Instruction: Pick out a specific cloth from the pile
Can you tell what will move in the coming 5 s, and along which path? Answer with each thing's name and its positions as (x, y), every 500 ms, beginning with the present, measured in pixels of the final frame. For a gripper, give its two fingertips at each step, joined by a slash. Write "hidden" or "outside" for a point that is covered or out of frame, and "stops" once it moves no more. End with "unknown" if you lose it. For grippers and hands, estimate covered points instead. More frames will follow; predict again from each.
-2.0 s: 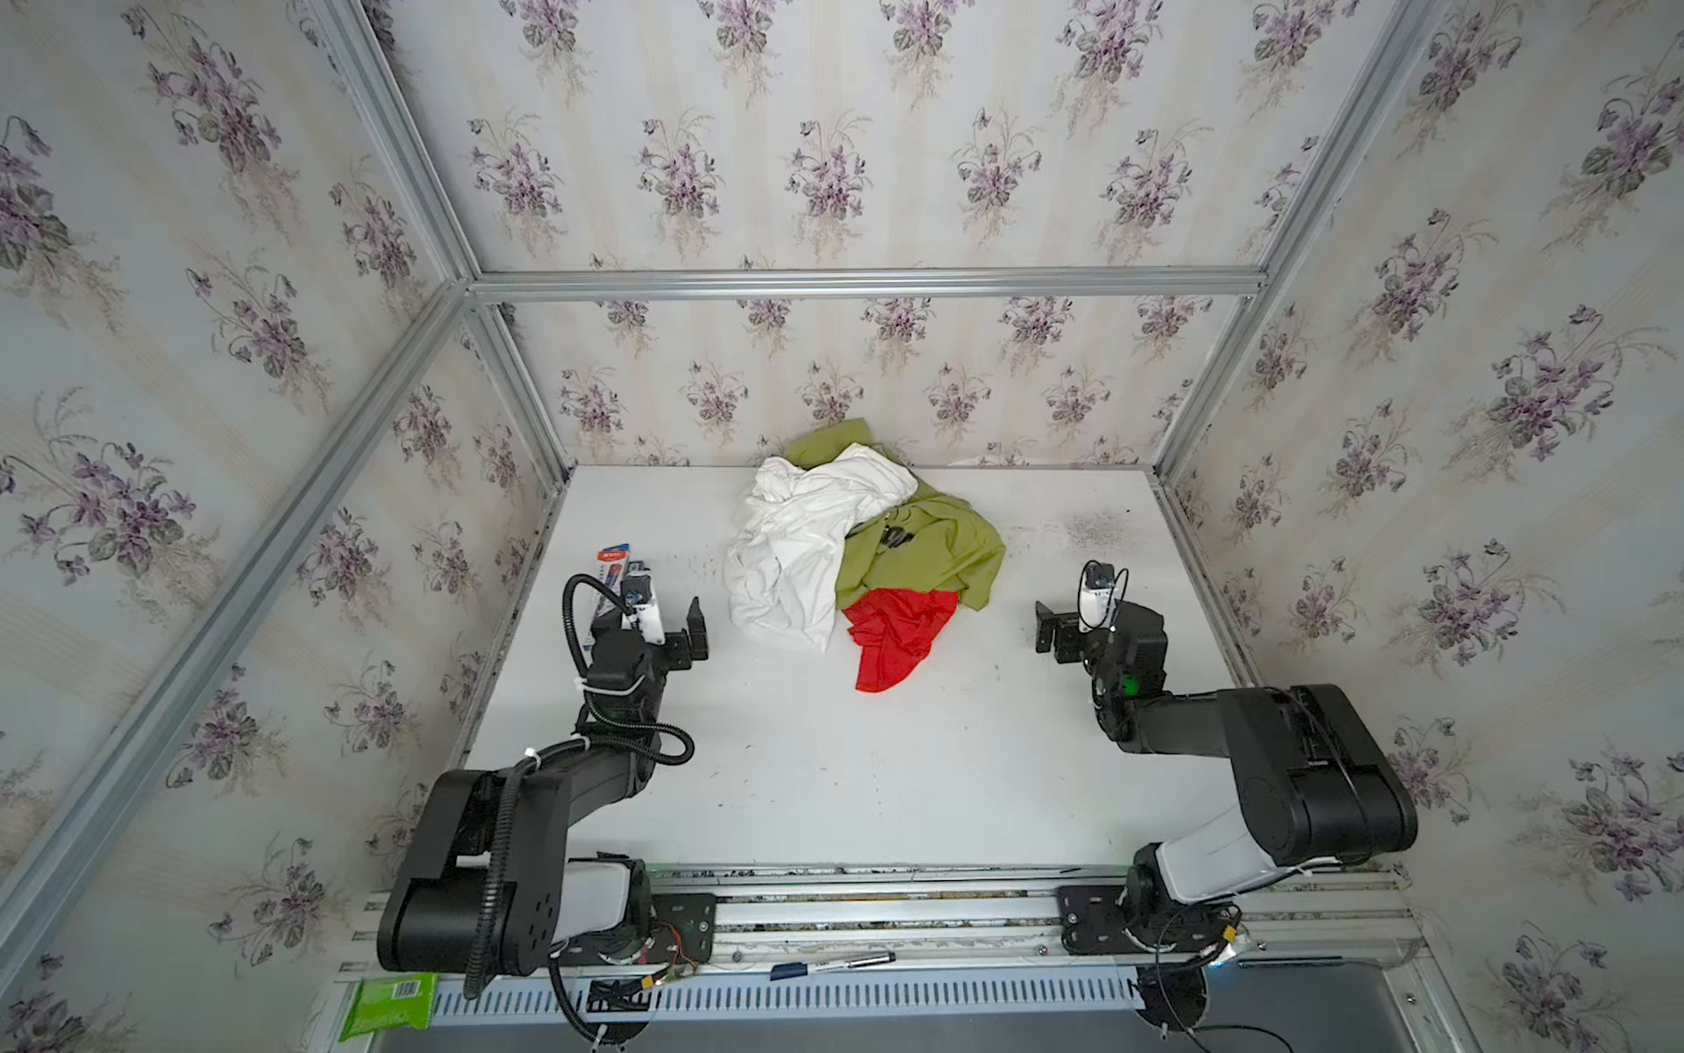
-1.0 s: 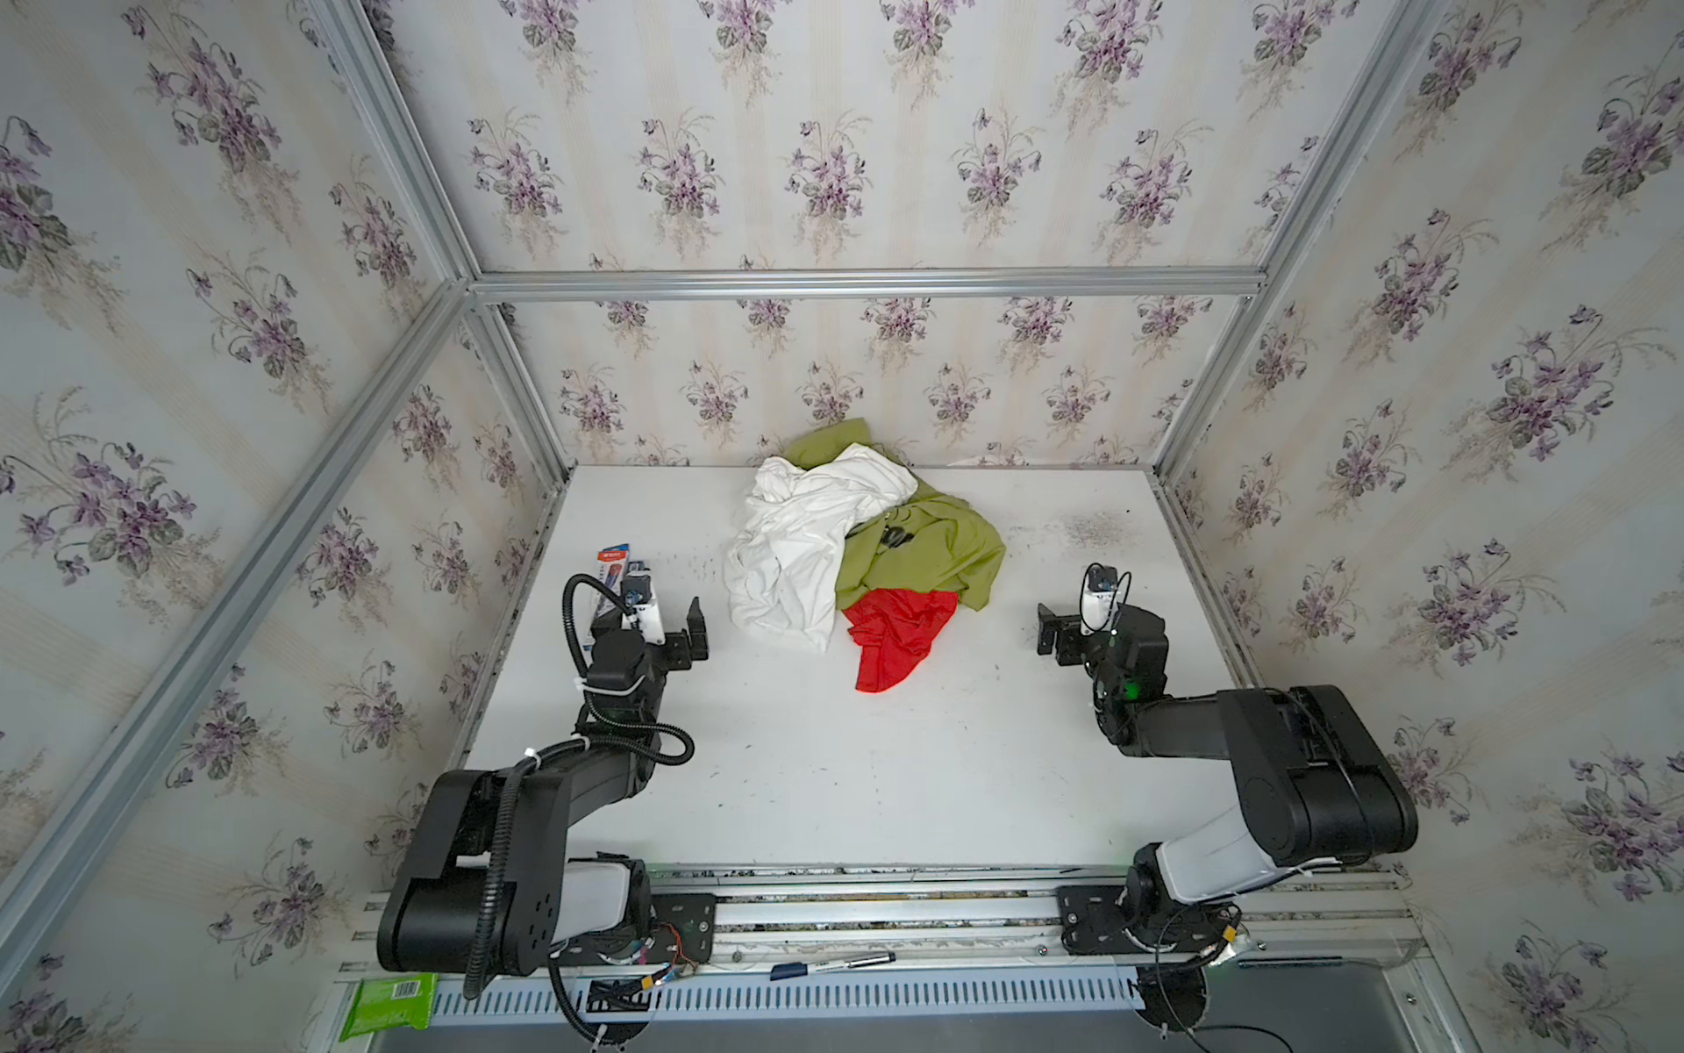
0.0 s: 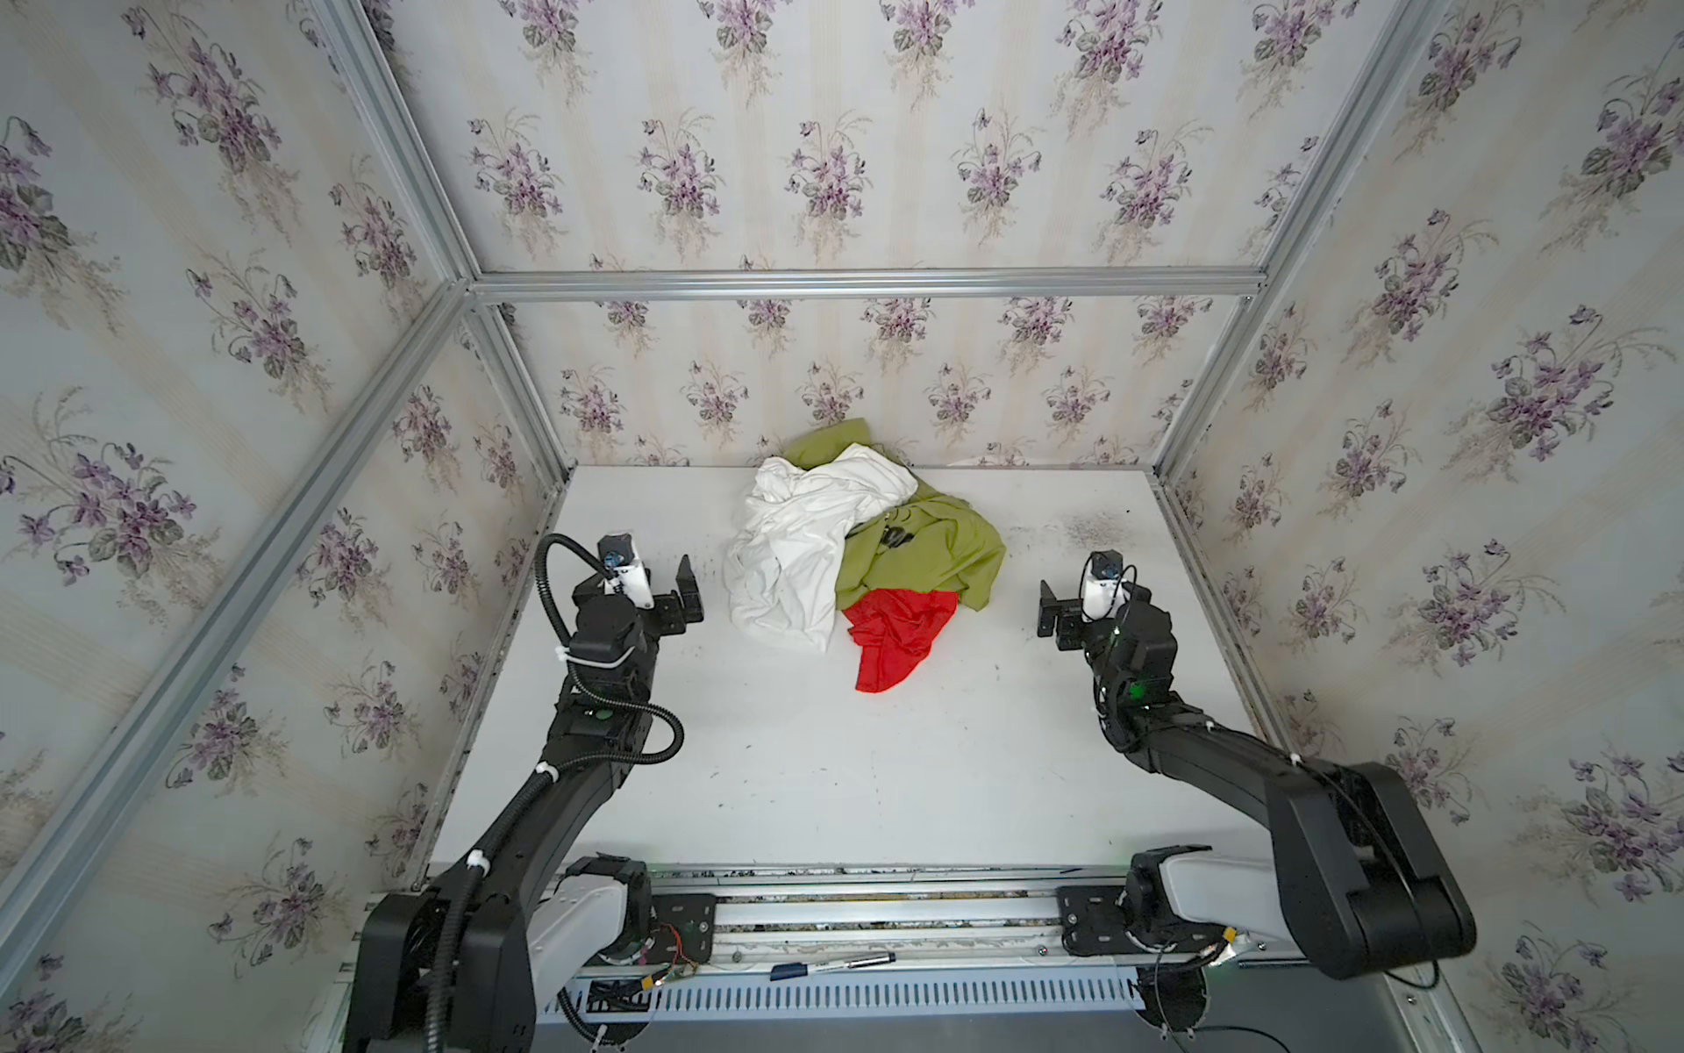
red cloth: (897, 629) (897, 629) (897, 629) (897, 629) (897, 629) (896, 629) (896, 622) (898, 611) (900, 600) (904, 588) (907, 576)
robot's left gripper: (613, 567)/(686, 560) (715, 605)/(776, 599) (773, 629)/(827, 622) (797, 646)/(847, 637) (808, 653)/(855, 642) (809, 652)/(856, 640) (808, 644)/(855, 632) (809, 634)/(856, 624) (810, 622)/(858, 614) stops
robot's right gripper: (1041, 584)/(1109, 578) (1020, 607)/(1066, 623) (938, 638)/(981, 657) (916, 622)/(953, 643) (906, 623)/(937, 640) (910, 621)/(926, 629) (910, 610)/(913, 611) (904, 576)/(908, 578) (902, 543)/(905, 544) (903, 512)/(906, 513) (908, 475)/(911, 476)

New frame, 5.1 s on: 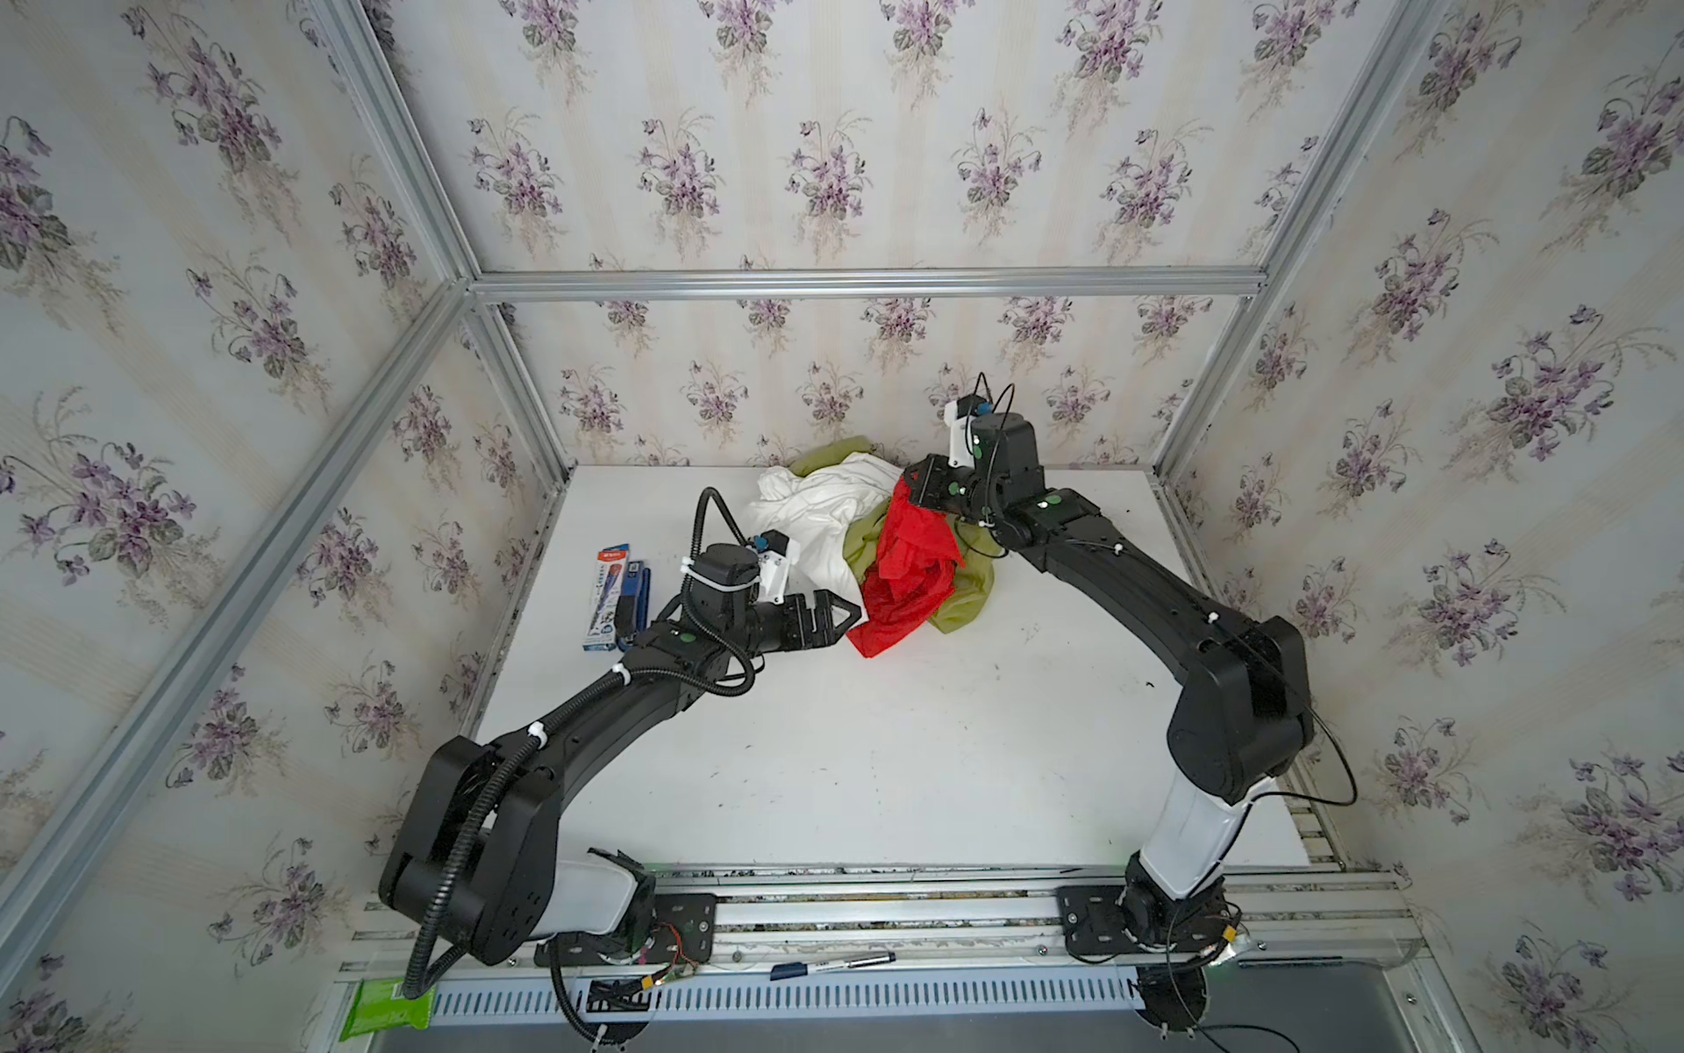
olive green cloth: (910, 534) (910, 534) (918, 532) (926, 541) (932, 550) (937, 559) stops
robot's left gripper: (813, 620)/(859, 613) (812, 619)/(859, 613) (816, 609)/(861, 603) (819, 597)/(865, 593) (824, 584)/(870, 594) (829, 549)/(877, 580) (856, 524)/(898, 567) (884, 526)/(920, 575) (901, 543)/(911, 557) (900, 548)/(901, 551) (900, 542)/(902, 545)
robot's right gripper: (908, 470)/(912, 470) (907, 455)/(911, 456) (919, 422)/(922, 423) (931, 401)/(934, 402) (928, 407)/(931, 408) (930, 440)/(933, 441) (942, 440)/(944, 441) (944, 440)/(946, 441) (948, 440)/(950, 441) (967, 445)/(969, 446) (984, 473)/(986, 475)

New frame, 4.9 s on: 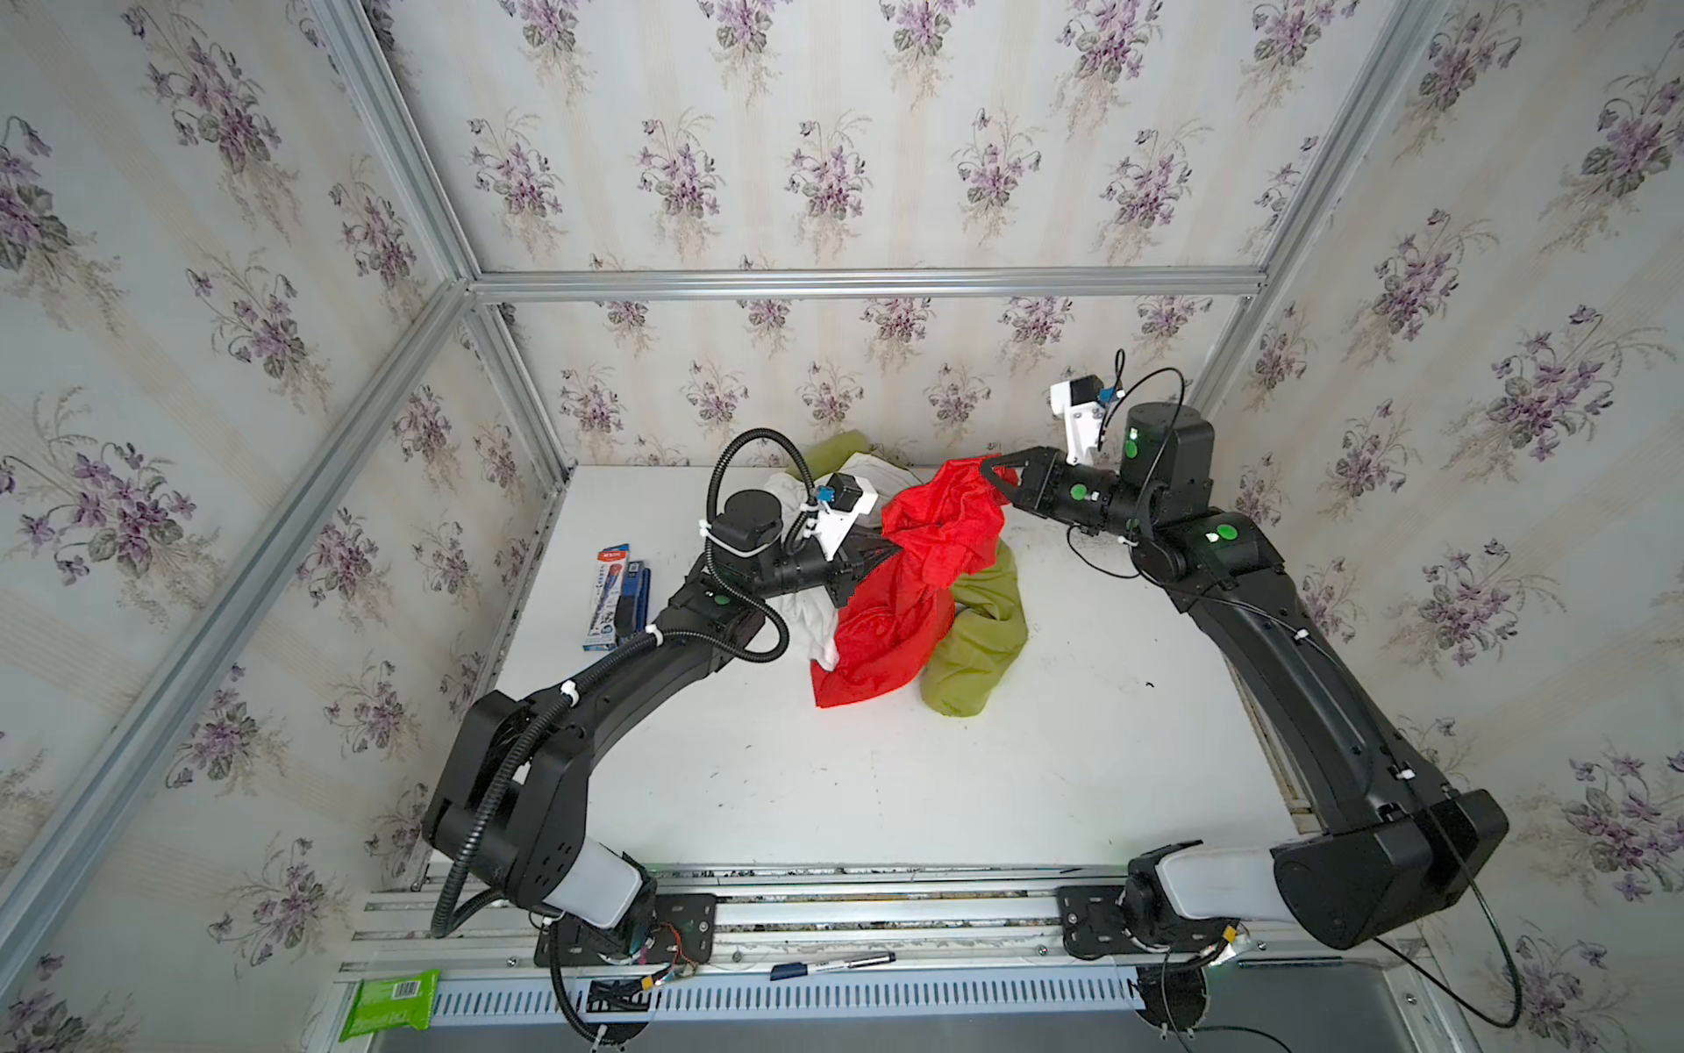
red cloth: (908, 582) (905, 598) (900, 611) (898, 607) (904, 589) (901, 613) (881, 678) (876, 703) (874, 719) (852, 753) (850, 760)
robot's left gripper: (900, 541)/(901, 544) (897, 545)/(899, 547) (903, 544)/(906, 546) (901, 537)/(903, 539) (895, 526)/(897, 527) (882, 526)/(884, 528) (857, 607)/(858, 611) (859, 622)/(860, 626) (849, 664)/(850, 667) (837, 701)/(839, 704) (837, 713)/(840, 715)
robot's right gripper: (983, 466)/(985, 467) (988, 515)/(991, 516) (965, 553)/(971, 556) (970, 554)/(995, 564) (1000, 566)/(1040, 549) (1030, 587)/(1074, 523) (1031, 627)/(1061, 547) (997, 659)/(1013, 578) (971, 698)/(983, 621) (940, 739)/(945, 662) (912, 771)/(914, 695)

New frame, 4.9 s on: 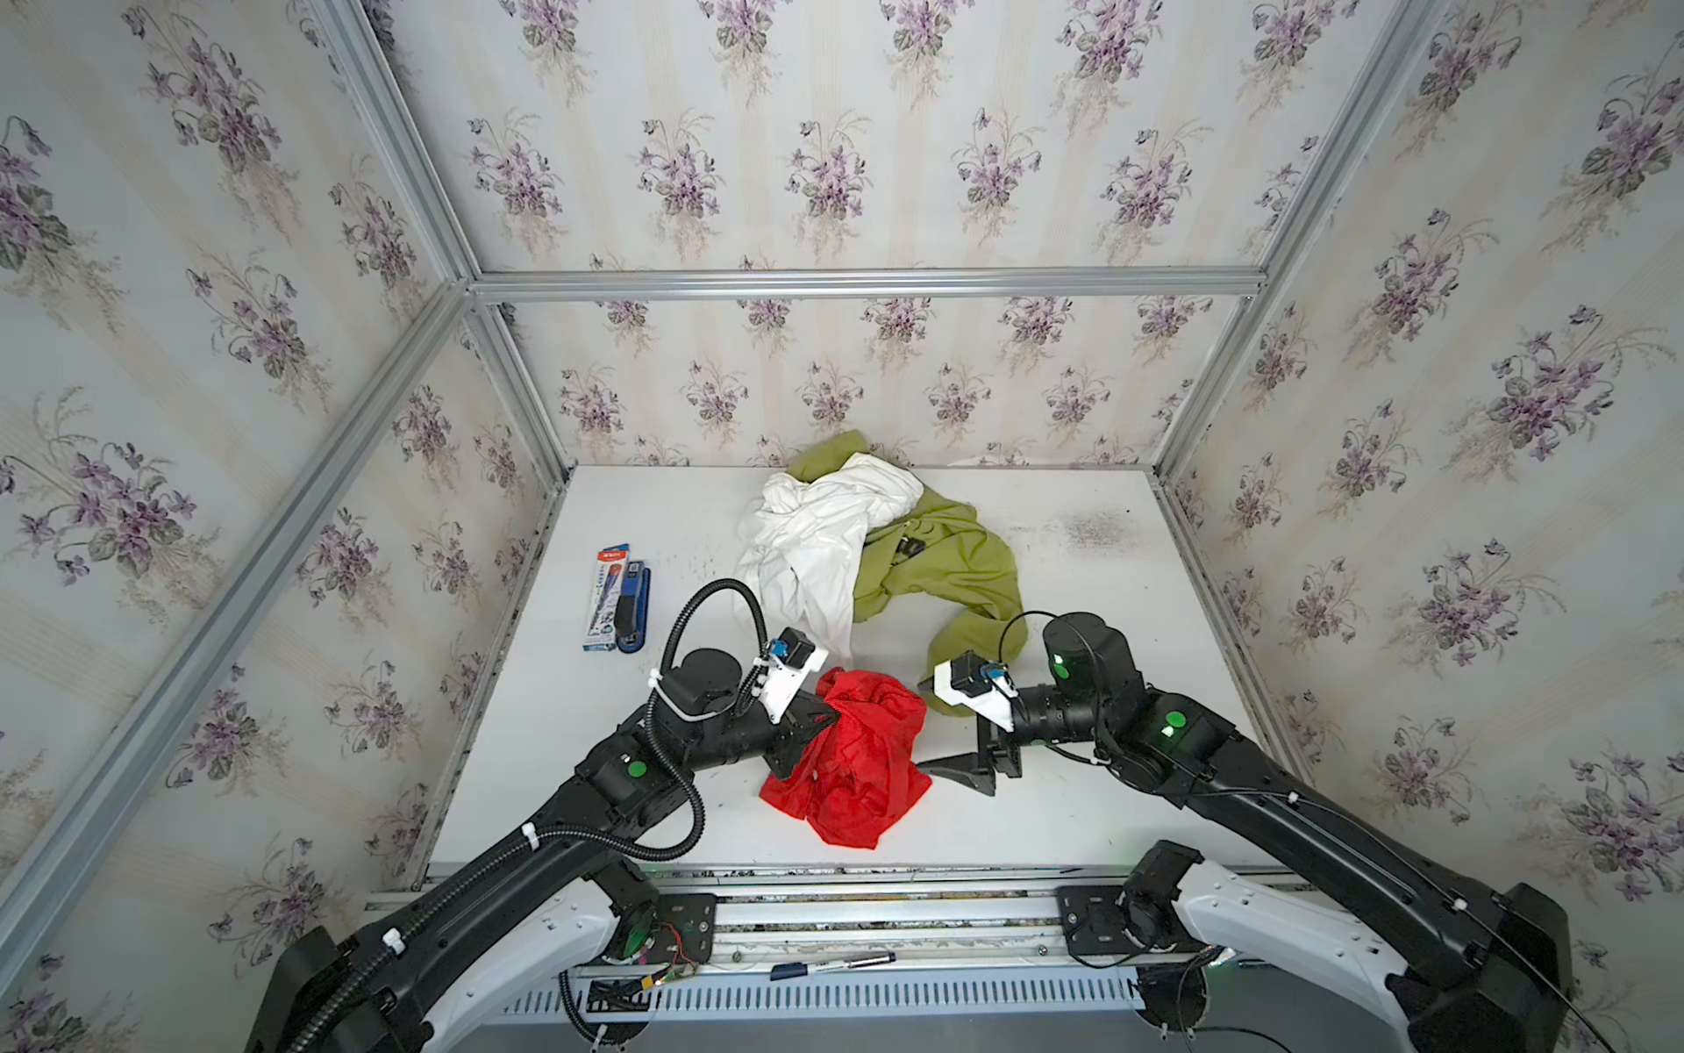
robot's left gripper: (838, 709)/(840, 711) (836, 728)/(838, 730) (826, 747)/(840, 757) (805, 717)/(846, 749) (785, 699)/(837, 737) (745, 667)/(811, 699) (668, 628)/(742, 638) (610, 634)/(682, 627) (606, 619)/(675, 610) (613, 609)/(681, 601) (620, 613)/(687, 605)
robot's right gripper: (918, 767)/(919, 690) (902, 777)/(907, 709) (885, 786)/(893, 723) (873, 793)/(882, 733) (866, 794)/(877, 733) (894, 752)/(914, 678) (991, 624)/(1052, 600) (1028, 619)/(1094, 607) (1054, 597)/(1119, 597) stops

